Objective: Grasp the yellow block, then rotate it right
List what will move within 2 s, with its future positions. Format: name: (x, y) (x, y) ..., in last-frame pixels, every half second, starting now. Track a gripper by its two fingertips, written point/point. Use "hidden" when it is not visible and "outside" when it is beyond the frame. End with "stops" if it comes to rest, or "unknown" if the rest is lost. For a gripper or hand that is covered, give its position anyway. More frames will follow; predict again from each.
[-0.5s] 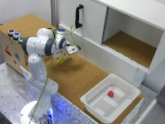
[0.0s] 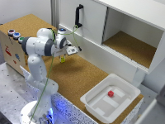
gripper: (65, 57)/(62, 58) (65, 57)/(61, 57) (65, 57)/(61, 56) (66, 58)/(64, 57) (67, 60)/(65, 58)

